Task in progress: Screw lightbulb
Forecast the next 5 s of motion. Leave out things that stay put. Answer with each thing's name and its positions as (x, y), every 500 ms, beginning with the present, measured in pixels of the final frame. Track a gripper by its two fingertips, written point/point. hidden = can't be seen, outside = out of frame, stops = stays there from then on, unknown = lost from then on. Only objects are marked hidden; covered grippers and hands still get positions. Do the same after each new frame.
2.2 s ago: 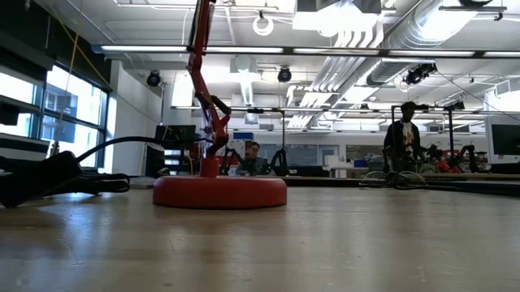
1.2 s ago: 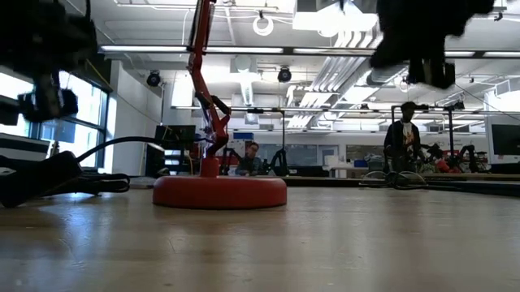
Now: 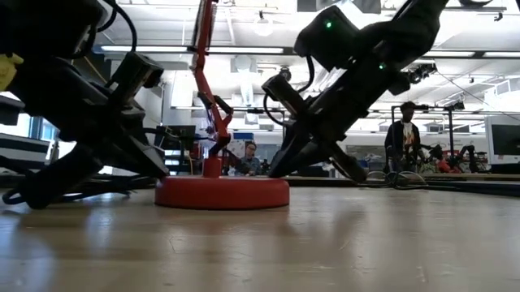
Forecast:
red desk lamp: (220, 130) (227, 130) (229, 130) (229, 130) (229, 130) (229, 130) (229, 130) (232, 130) (235, 130) stops
left gripper: (169, 173)/(165, 177) (167, 174)/(162, 179) (156, 140)/(152, 143) (162, 79)/(160, 81) (175, 49)/(173, 52) (184, 41)/(182, 44) (187, 53)/(184, 56) stops
right gripper: (273, 177)/(269, 174) (275, 164)/(271, 161) outside outside outside outside outside outside outside outside outside

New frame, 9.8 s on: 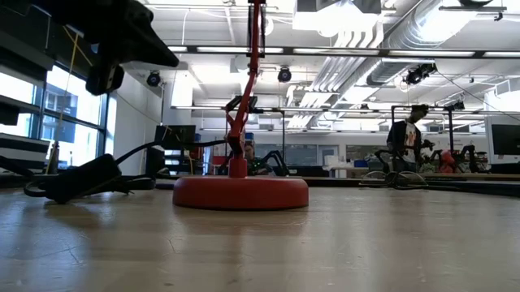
left gripper: (179, 62)/(176, 66) (178, 63)/(176, 67) (178, 63)/(175, 67) (177, 67)/(175, 71) (181, 94)/(177, 98) (208, 144)/(201, 148) (224, 169)/(216, 171) (228, 174)/(221, 176) (220, 174)/(213, 177) stops

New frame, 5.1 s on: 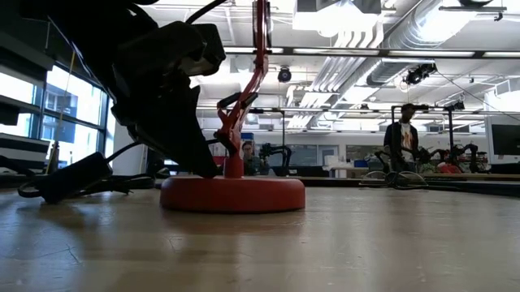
left gripper: (218, 174)/(210, 177) (219, 174)/(211, 177) (219, 174)/(211, 177) (219, 174)/(211, 177) (219, 174)/(211, 177) (219, 174)/(211, 177) (219, 174)/(211, 177) (200, 160)/(192, 163) (169, 136)/(160, 140) (137, 113)/(128, 117) outside

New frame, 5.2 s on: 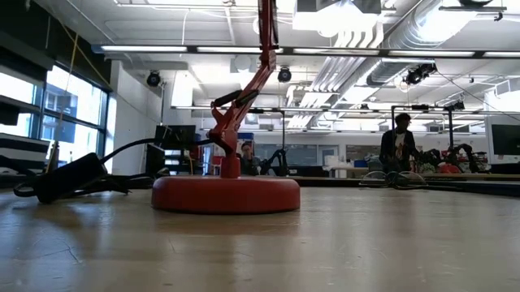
white light bulb: hidden hidden (360, 51) (374, 79) (387, 115) (391, 139) (390, 145) (396, 166) (402, 178) (408, 178) (415, 179)
left gripper: outside outside (148, 68)/(146, 73) (150, 84)/(148, 88) (148, 98)/(147, 103) (146, 108)/(145, 113) (146, 108)/(144, 113) (146, 101)/(144, 105) (145, 86)/(143, 90) (139, 85)/(137, 90) (132, 85)/(130, 89)
right gripper: outside outside (358, 34)/(370, 67) (377, 67)/(382, 94) (393, 106)/(393, 123) (398, 131)/(396, 143) (392, 125)/(389, 138) (389, 115)/(380, 130) (387, 97)/(378, 117) (398, 83)/(385, 108) (408, 70)/(392, 99)

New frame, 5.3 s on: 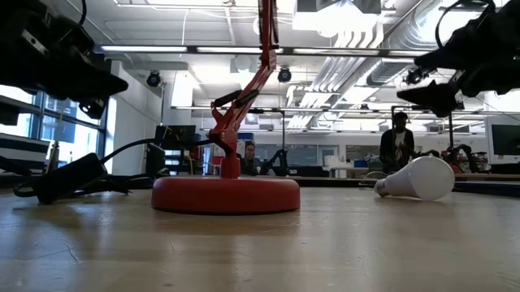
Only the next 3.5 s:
white light bulb: (418, 179) (414, 179) (409, 179) (403, 178) (408, 178) (414, 178) (409, 178) (403, 178)
left gripper: (128, 84)/(126, 89) (130, 77)/(128, 82) (132, 71)/(130, 75) (133, 67)/(132, 71) stops
right gripper: (414, 62)/(396, 94) (419, 57)/(397, 91) (424, 52)/(398, 88) stops

